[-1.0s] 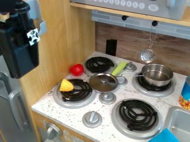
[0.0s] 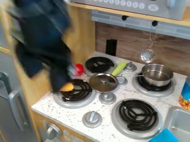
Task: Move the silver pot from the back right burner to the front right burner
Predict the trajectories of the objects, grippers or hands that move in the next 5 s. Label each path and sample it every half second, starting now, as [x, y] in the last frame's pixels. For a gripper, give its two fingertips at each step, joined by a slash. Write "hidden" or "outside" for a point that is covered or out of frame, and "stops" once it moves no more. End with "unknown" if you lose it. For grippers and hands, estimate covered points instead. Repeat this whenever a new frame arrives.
silver pot with wire handle: [157, 75] [157, 75] [157, 75] [157, 75] [157, 75] [157, 75] [157, 75] [157, 75] [157, 75] [156, 75] [152, 74]
black robot gripper: [57, 91]/[30, 76] [105, 90]/[89, 74] [126, 77]/[117, 63] [126, 75]/[118, 60] [131, 75]/[123, 60] [142, 78]/[136, 64] [151, 80]/[145, 66] [158, 82]/[152, 69] [160, 88]/[155, 74] [160, 90]/[156, 79] [158, 90]/[156, 84]

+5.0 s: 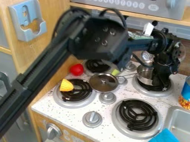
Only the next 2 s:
silver pot with wire handle: [152, 74] [143, 66] [133, 79] [126, 93] [135, 101]
black robot gripper: [158, 90]/[156, 84] [151, 82]/[149, 77] [142, 93]/[139, 89] [134, 108]/[132, 104] [143, 119]/[140, 115]

